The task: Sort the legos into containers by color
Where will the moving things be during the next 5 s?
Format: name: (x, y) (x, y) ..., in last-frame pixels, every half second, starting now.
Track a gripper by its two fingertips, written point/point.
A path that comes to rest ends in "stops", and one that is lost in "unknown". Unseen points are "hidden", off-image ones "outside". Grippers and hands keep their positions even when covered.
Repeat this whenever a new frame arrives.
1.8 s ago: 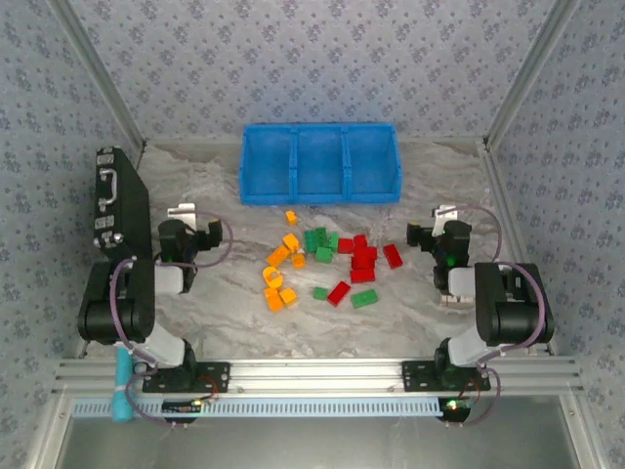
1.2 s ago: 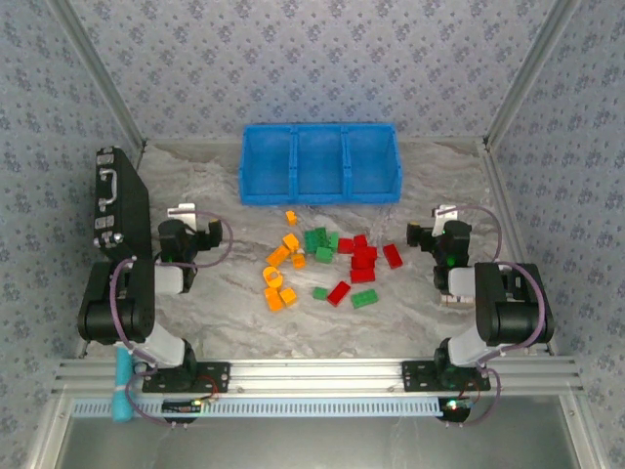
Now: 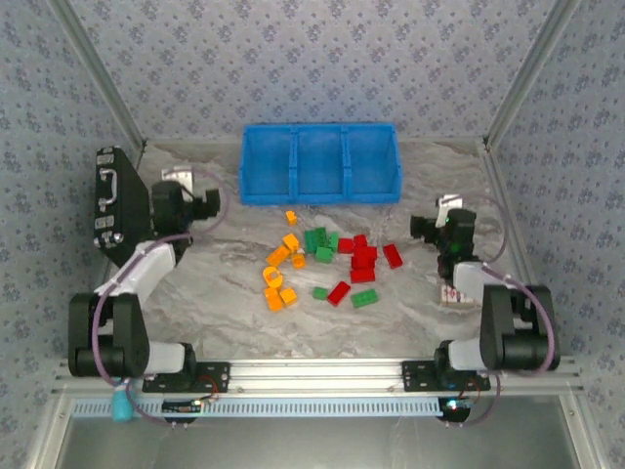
red rectangular lego brick: (393, 256) (393, 256) (393, 256) (393, 256) (391, 229) (388, 185) (366, 155) (325, 151) (324, 183) (324, 191) (324, 191)
robot's left gripper: (174, 194)/(209, 192) (199, 179)/(235, 187) (209, 188)/(244, 200) (210, 190)/(244, 204) (209, 193)/(243, 207) (206, 195)/(240, 210) (204, 196)/(239, 212) stops
robot's right gripper: (419, 216)/(453, 217) (393, 211)/(426, 213) (387, 254)/(418, 257) (388, 261)/(412, 263) (394, 260)/(404, 260) (395, 221)/(405, 222) (366, 157)/(375, 157) (324, 164)/(334, 162) (318, 171)/(336, 167) (317, 217)/(343, 214) (309, 255)/(333, 253)

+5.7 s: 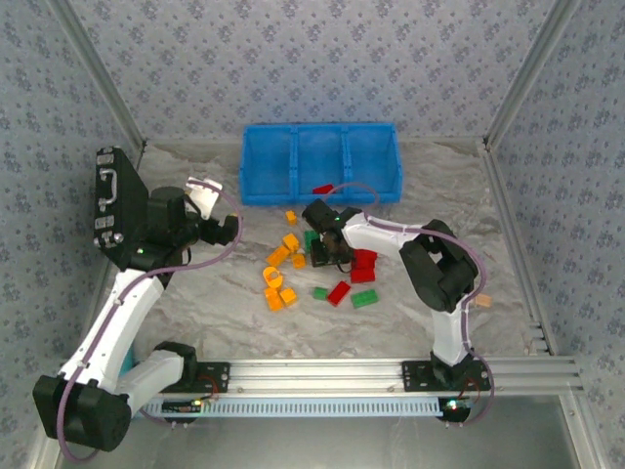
green square lego brick: hidden hidden (281, 166) (276, 162) (272, 158) hidden (276, 180) (276, 180) (276, 180) hidden (276, 180)
robot's left gripper: (200, 199)/(236, 215) (200, 199)/(236, 215) (199, 201)/(235, 217) (204, 208)/(238, 223) (228, 229)/(258, 245) (256, 245)/(279, 262) (268, 247)/(286, 263) (273, 251)/(283, 259) (285, 241)/(293, 248) (343, 169)/(351, 175) (363, 164)/(370, 169)
robot's right gripper: (320, 261)/(335, 260) (320, 251)/(332, 248) (286, 177)/(298, 172) (279, 169)/(291, 163) (266, 164)/(282, 153) (276, 176)/(294, 163) (336, 166)/(359, 156) (347, 174)/(371, 167) (373, 189)/(398, 184) (390, 233)/(415, 234) (392, 256)/(414, 262)

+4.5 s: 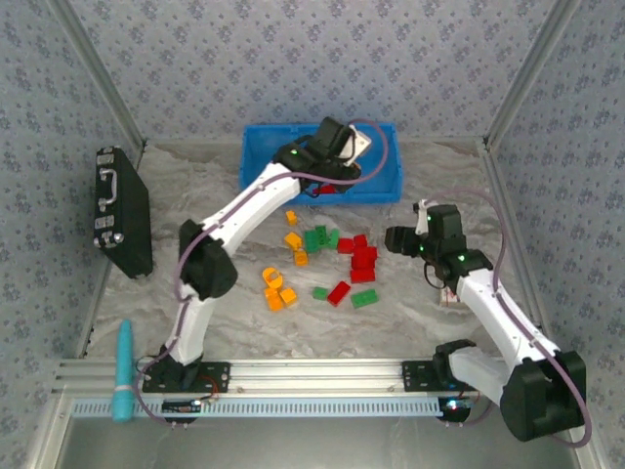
red rectangular lego brick: (362, 276) (362, 276) (362, 276) (362, 276) (362, 276) (367, 275) (374, 274) hidden hidden hidden (308, 175)
robot's left gripper: (343, 169)/(351, 175) (363, 164)/(370, 169) (356, 156)/(372, 168) (304, 122)/(329, 141) (213, 164)/(246, 177) (187, 182)/(227, 191) (188, 192)/(226, 196) (191, 222)/(226, 221) (240, 256)/(267, 256) (284, 261)/(311, 266) (313, 276)/(337, 284)
robot's right gripper: (390, 233)/(415, 235) (392, 257)/(414, 262) (383, 261)/(405, 266) (354, 272)/(384, 274) (344, 272)/(374, 270) (353, 273)/(373, 271) (362, 231)/(383, 229) (330, 153)/(350, 149) (307, 169)/(324, 163) (302, 170)/(325, 162) (315, 159)/(341, 151)

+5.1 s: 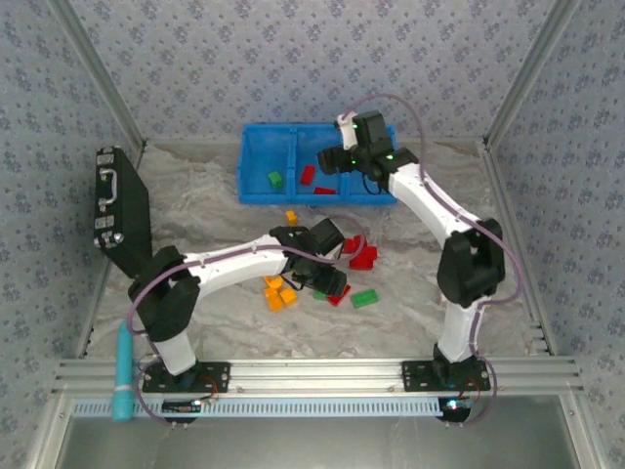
small green lego brick: (320, 293) hidden hidden hidden hidden hidden hidden (280, 168) stops
long green lego brick: (364, 298) (364, 298) (364, 298) (364, 298) (364, 298) (364, 298) (364, 298) (364, 298) (364, 298) (372, 291) (383, 279)
robot's left gripper: (314, 280)/(336, 288) (309, 288)/(329, 294) (308, 290)/(327, 295) (309, 290)/(322, 292) (299, 272)/(308, 273) (267, 175)/(277, 174) (259, 171)/(268, 170) (258, 156)/(275, 155) (234, 127)/(256, 126) (211, 145)/(233, 143) (173, 201)/(197, 196)
robot's right gripper: (324, 157)/(350, 149) (355, 178)/(383, 171) (357, 179)/(386, 173) (358, 182)/(387, 176) (371, 215)/(401, 210) (380, 280)/(401, 297) (374, 291)/(392, 314) (359, 277)/(378, 300) (353, 285)/(372, 305) (362, 296)/(372, 305) (393, 233)/(401, 238)

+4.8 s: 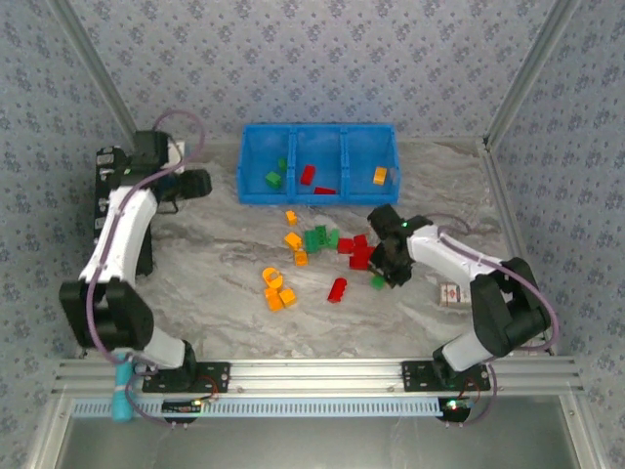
long green lego brick: (383, 279) hidden hidden (263, 150) (266, 166) (264, 180) (263, 187) (263, 187) hidden (262, 187) (262, 187)
rounded orange lego piece: (272, 278) (272, 278) (272, 278) (272, 278) (272, 278) (272, 278) (272, 278) (279, 265) (313, 204) (356, 170) (365, 176)
robot's left gripper: (183, 189)/(206, 185) (183, 210)/(207, 207) (200, 231)/(222, 229) (216, 266)/(234, 255) (239, 279)/(258, 266) (254, 280)/(276, 268) (263, 279)/(285, 270) (270, 277)/(282, 272) (299, 210)/(312, 206) (357, 153)/(369, 149) (355, 158)/(370, 153)
robot's right gripper: (377, 275)/(385, 281) (390, 151)/(400, 153) (296, 115)/(306, 111) (264, 148)/(273, 142) (259, 171)/(269, 164) (258, 176)/(272, 166) (279, 173)/(295, 161) (318, 173)/(336, 162) (358, 209)/(378, 206) (357, 256)/(377, 258) (358, 270)/(378, 273)

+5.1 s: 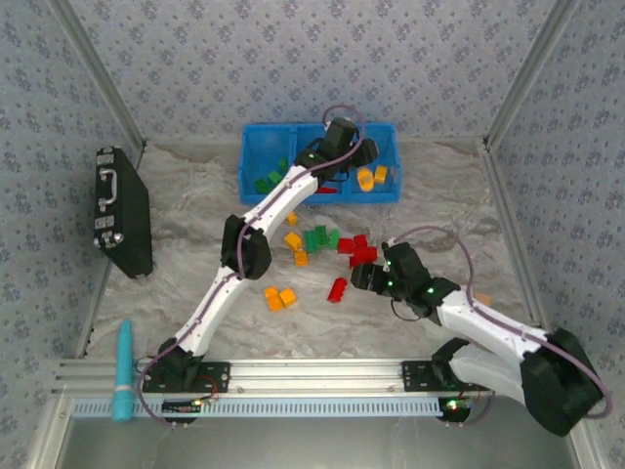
blue three-compartment bin: (319, 163) (319, 163) (319, 163) (319, 163) (319, 163) (319, 163) (320, 164) (322, 168) (319, 174) (317, 176) (313, 177)
green square lego brick: (275, 179) (275, 179) (275, 179) (275, 179) (275, 179) (275, 179) (276, 181) (279, 189) (279, 198) (278, 201) (270, 198)
red rectangular lego brick: hidden (308, 175) (308, 175) (308, 175) (308, 175) (308, 175) (308, 175) hidden (310, 189) (310, 189) (302, 188)
small green lego brick: (283, 164) hidden (283, 164) (283, 164) (283, 164) (283, 164) (283, 166) (284, 175) (281, 184) (280, 188) (273, 181)
long green lego brick: (263, 187) (263, 187) (263, 187) (263, 187) (263, 187) (263, 187) (264, 189) (269, 199) (270, 208) (270, 211) (262, 209)
red rectangular lego brick: (337, 290) (337, 290) (332, 292) (328, 245) (324, 186) (321, 165) (318, 173) hidden (327, 183) (327, 183) (321, 182)
small orange lego brick: (291, 217) (291, 217) (291, 217) (291, 217) (291, 217) (291, 217) (291, 217) (293, 220) (296, 228) (298, 231) (298, 233)
robot's left gripper: (354, 157)/(370, 151) (340, 139)/(360, 133) (226, 142)/(251, 136) (194, 215)/(218, 207) (227, 282)/(247, 271) (236, 301)/(256, 288) (245, 299)/(267, 287) (256, 299)/(279, 286) (268, 300)/(291, 288) stops
robot's right gripper: (355, 273)/(376, 278) (333, 278)/(355, 283) (323, 287)/(340, 289) (324, 250)/(333, 249) (325, 154)/(334, 152) (315, 157)/(324, 155) (307, 168)/(324, 164) (309, 174)/(330, 169) (305, 146)/(326, 138) (294, 162)/(314, 152) (276, 176)/(295, 166)

